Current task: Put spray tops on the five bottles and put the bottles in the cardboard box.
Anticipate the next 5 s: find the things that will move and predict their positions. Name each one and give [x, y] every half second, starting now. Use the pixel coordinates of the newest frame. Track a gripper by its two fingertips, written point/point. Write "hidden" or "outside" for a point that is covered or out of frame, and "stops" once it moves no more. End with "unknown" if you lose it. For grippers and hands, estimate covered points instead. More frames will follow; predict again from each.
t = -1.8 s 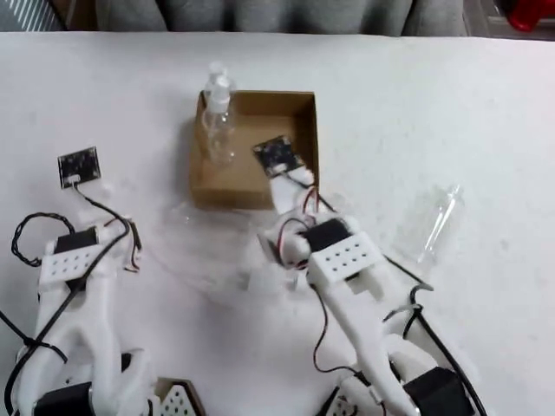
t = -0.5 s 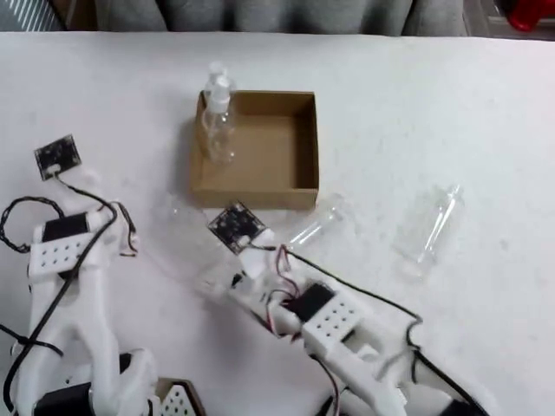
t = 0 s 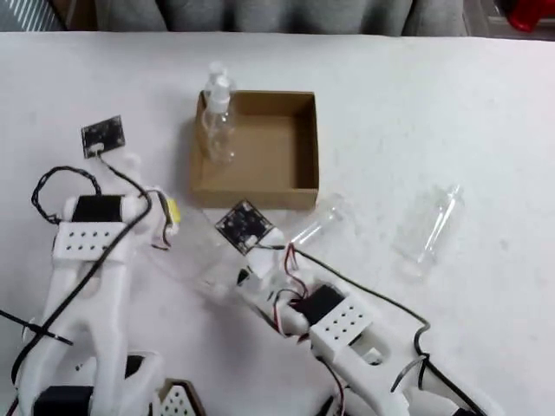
clear plastic bottle: [198, 236] [198, 236] [198, 236] [198, 236] [198, 236] [194, 239] [175, 244] [176, 243] [179, 241] [170, 239] [159, 237]
white spray top with tube: [209, 285] [209, 285] [209, 285] [209, 286] [209, 288] [208, 295] [206, 325] stops
left gripper: [177, 222]/[139, 231] [189, 218]/[157, 232] [206, 215]/[167, 234] [216, 210]/[168, 234] [214, 212]/[169, 235] [202, 219]/[164, 238] [181, 219]/[150, 238] [184, 213]/[143, 237] [178, 207]/[137, 232] [178, 217]/[140, 242] [170, 218]/[137, 240]

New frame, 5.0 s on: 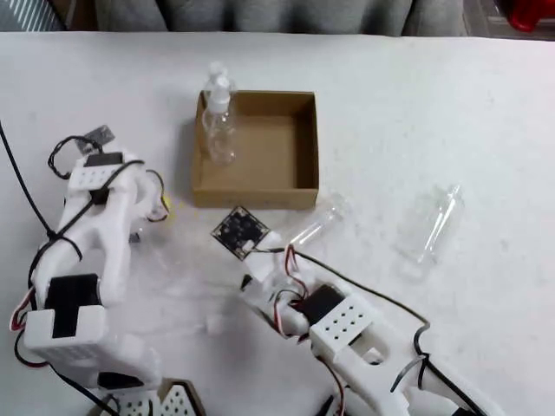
clear plastic bottle: [159, 237] [156, 235] [154, 233] [152, 231] [162, 231] [172, 231] [158, 233] [158, 233] [168, 234] [169, 235] [151, 233]
left gripper: [170, 218]/[137, 240] [174, 214]/[136, 232] [178, 211]/[135, 224] [182, 208]/[134, 216] [184, 206]/[135, 216] [186, 205]/[136, 216] [171, 202]/[132, 212] [177, 209]/[134, 216] [184, 215]/[139, 223] [185, 211]/[141, 219] [175, 212]/[137, 219]

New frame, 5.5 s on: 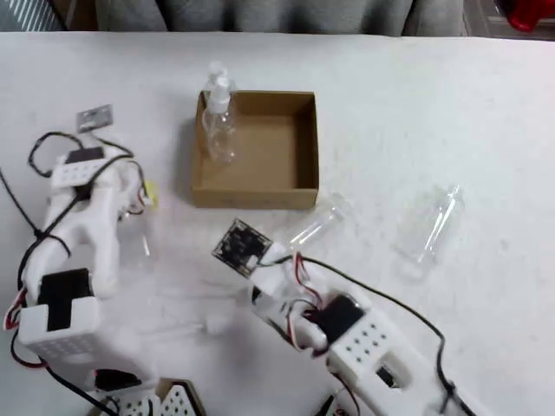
white spray top with tube: [206, 325] [206, 325] [206, 325] hidden hidden hidden hidden hidden [435, 278] [450, 279] [455, 277]
left gripper: [155, 209]/[119, 218] [148, 211]/[113, 220] [147, 211]/[112, 221] [147, 211]/[112, 221] [146, 212]/[111, 221] stops
right gripper: [251, 301]/[260, 286] [241, 348]/[244, 324] [229, 349]/[231, 322] [226, 340]/[227, 317] [253, 329]/[255, 313] [324, 318]/[327, 303] [384, 316]/[388, 302] [425, 304]/[430, 291] [449, 285]/[454, 272] [462, 284]/[468, 274] [463, 278]/[472, 276]

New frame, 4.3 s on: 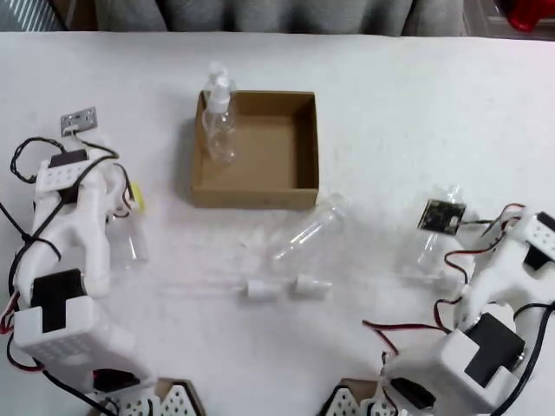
clear plastic bottle: [126, 231] [125, 231] [125, 232] [125, 232] [125, 232] [125, 232] [125, 234] [123, 237] [134, 227] [141, 212] [150, 203]
white spray top with tube: [447, 279] [453, 278] [459, 277] [464, 272] [464, 269] [457, 264] [460, 259] hidden hidden hidden hidden
left gripper: [143, 214]/[108, 221] [143, 215]/[108, 221] [143, 215]/[108, 222] [143, 216]/[108, 222] [143, 216]/[108, 222] [143, 216]/[108, 222] [143, 217]/[108, 223] [142, 220]/[105, 225] [156, 217]/[117, 221] [162, 205]/[124, 208] [173, 197]/[134, 198]
right gripper: [461, 286]/[467, 273] [463, 280]/[471, 275] [464, 275]/[475, 277] [466, 265]/[479, 273] [467, 258]/[479, 267] [454, 255]/[466, 263] [457, 248]/[470, 256] [444, 254]/[459, 261] [430, 254]/[445, 261] [409, 225]/[425, 229] [360, 188]/[379, 190]

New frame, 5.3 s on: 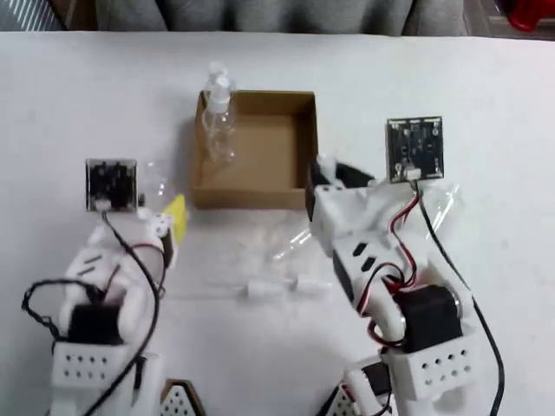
white spray top with tube: [324, 174] [283, 107] [182, 98] [175, 90] [166, 74] [158, 83] [150, 106] [151, 123] [152, 129] [155, 132] [158, 140]
left gripper: [182, 194]/[140, 194] [190, 194]/[151, 192] [189, 190]/[150, 186] [189, 184]/[152, 179] stops
right gripper: [315, 162]/[336, 162] [277, 76]/[303, 68] [157, 78]/[185, 57] [148, 72]/[175, 52] [142, 54]/[168, 38] [132, 65]/[157, 51] [124, 89]/[149, 76] [128, 109]/[153, 98] [130, 114]/[154, 106] [135, 114]/[160, 106] [138, 121]/[167, 109]

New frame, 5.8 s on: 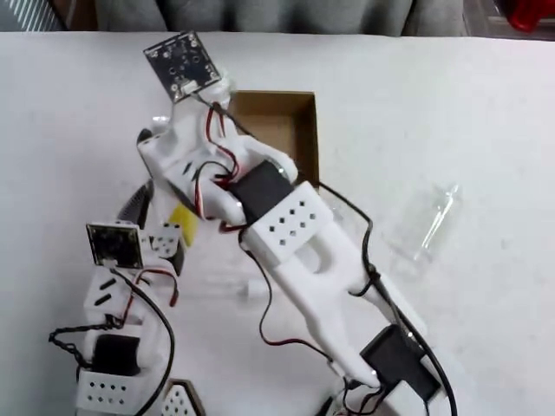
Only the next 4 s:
right gripper: [143, 131]/[179, 115] [173, 94]/[203, 86] [175, 89]/[201, 85] [154, 111]/[179, 104] [155, 115]/[179, 107] [166, 123]/[194, 113] [195, 166]/[218, 155] [235, 223]/[255, 209] [264, 267]/[282, 252]

